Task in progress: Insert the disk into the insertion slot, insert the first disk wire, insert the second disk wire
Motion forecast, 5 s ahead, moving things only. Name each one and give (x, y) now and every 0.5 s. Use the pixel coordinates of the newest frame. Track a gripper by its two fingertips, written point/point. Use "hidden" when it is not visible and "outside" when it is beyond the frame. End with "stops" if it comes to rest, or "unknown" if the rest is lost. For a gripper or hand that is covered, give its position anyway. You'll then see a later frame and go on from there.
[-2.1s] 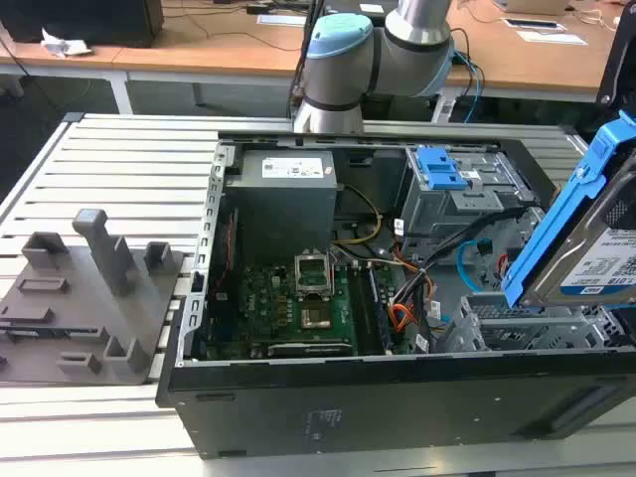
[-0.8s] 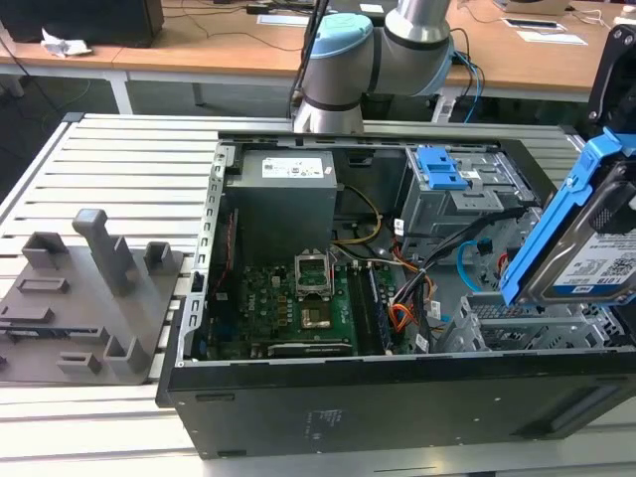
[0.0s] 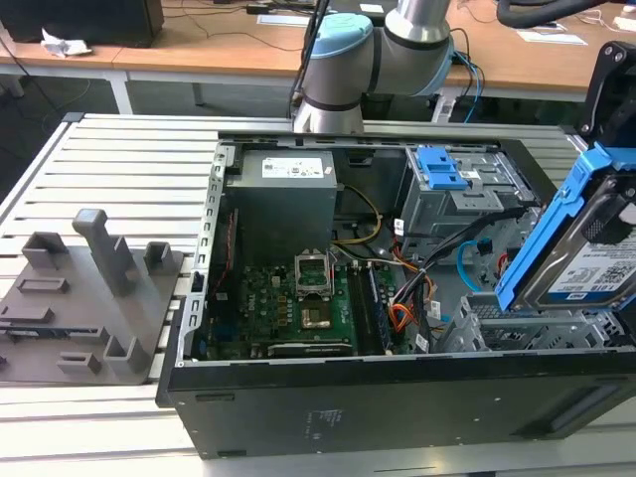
hard disk in blue caddy: (592, 236) (585, 239) (579, 242) (572, 244) (565, 246) (560, 246) (551, 251) (544, 261) (540, 268) (537, 273) (535, 277)
gripper: (578, 205)/(598, 232) (575, 210)/(594, 237) (570, 216)/(589, 243) (562, 220)/(580, 246) (550, 220)/(566, 246) (543, 220)/(559, 245) (536, 224)/(550, 249) (527, 237)/(541, 261) (521, 246)/(534, 270) (517, 252)/(530, 276) (516, 254)/(528, 278)

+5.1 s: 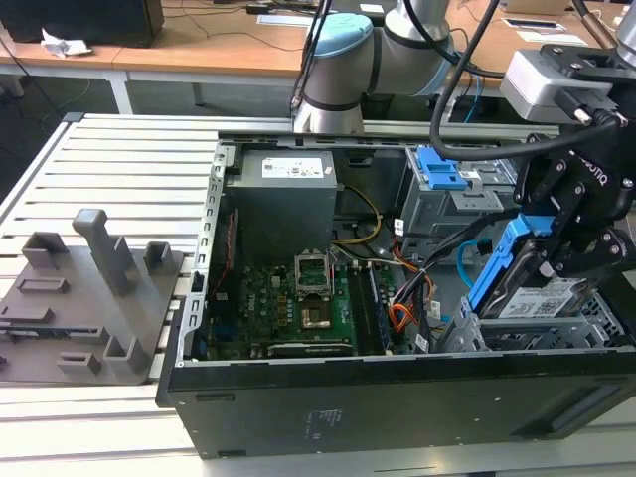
hard disk in blue caddy: (535, 277) (527, 293) (520, 309) (513, 325) stops
gripper: (516, 254)/(528, 278) (515, 251)/(530, 281) (515, 252)/(529, 281) (521, 266)/(522, 267) (521, 266)/(522, 267) (524, 266)/(524, 267) (528, 268)/(529, 269) (525, 275)/(525, 276) (520, 284)/(520, 284) stops

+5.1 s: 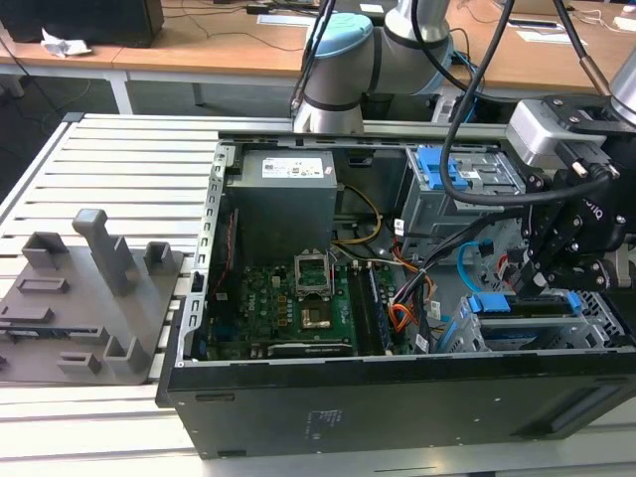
gripper: (523, 286)/(524, 286) (523, 286)/(524, 287) (519, 277)/(528, 295) (529, 263)/(539, 281) (523, 251)/(532, 268) (516, 230)/(524, 245) (518, 236)/(526, 251) (516, 241)/(524, 256) (514, 244)/(521, 259) (516, 250)/(519, 255) (517, 251)/(519, 256)

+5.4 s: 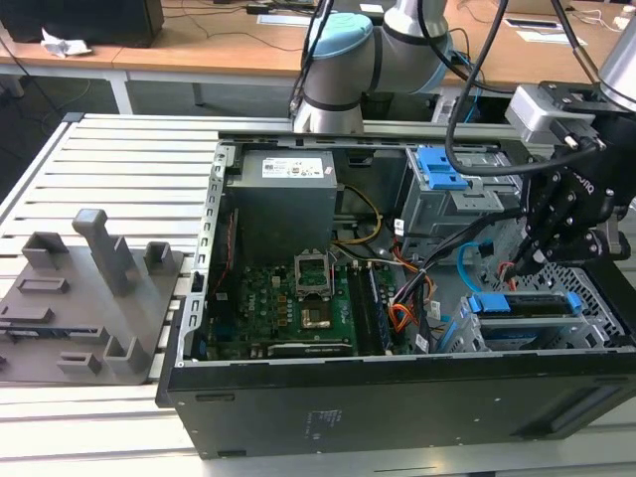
red and orange power wire: (508, 271) (514, 275) (519, 279) stops
gripper: (522, 261)/(525, 266) (530, 274)/(533, 280) (538, 283)/(541, 288) (541, 284)/(544, 289) (542, 283)/(544, 289) (541, 285)/(544, 290) (541, 286)/(544, 291) (543, 287)/(546, 292) stops

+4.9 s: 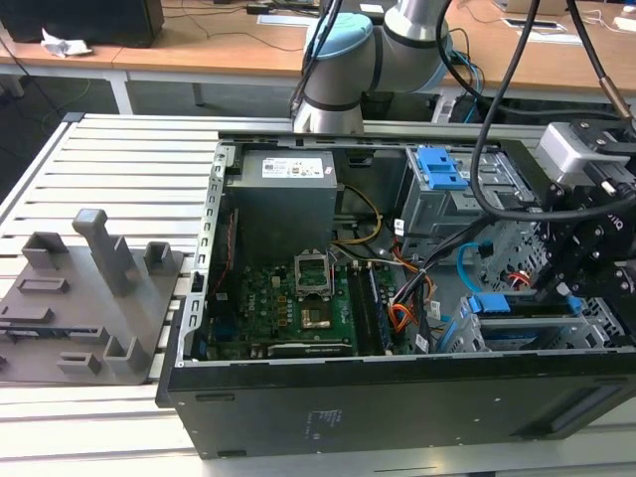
gripper: (540, 285)/(546, 297) (550, 272)/(557, 284) (569, 257)/(569, 258) (556, 258)/(556, 258) (537, 258)/(537, 259) (536, 258)/(537, 259) (533, 253)/(540, 265) (530, 248)/(544, 271) (527, 246)/(544, 268) (512, 224)/(527, 244) (496, 223)/(510, 243)

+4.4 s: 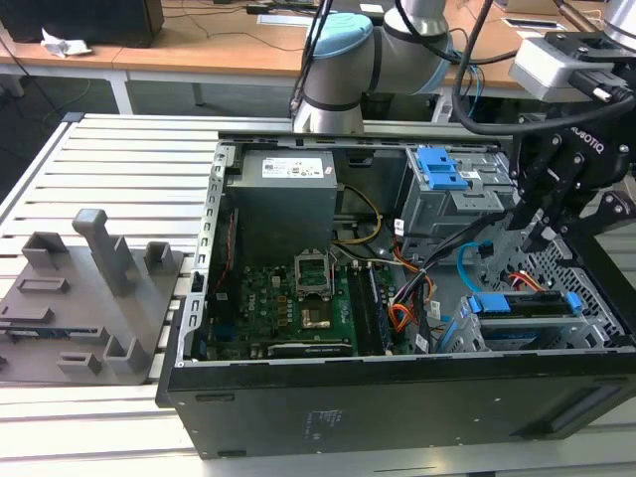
blue SATA data wire: (469, 260) (469, 260) (469, 260) (469, 260) (469, 261) (469, 262) (471, 265) (475, 267) (483, 269) (490, 271) (496, 272)
gripper: (514, 225)/(530, 245) (500, 223)/(515, 242) (485, 229)/(499, 249) (474, 236)/(487, 255) (472, 241)/(485, 260) (477, 248)/(480, 253) (479, 253)/(482, 257) (493, 269)/(496, 274) (512, 281)/(516, 286) (519, 287)/(522, 292) (519, 286)/(522, 291)

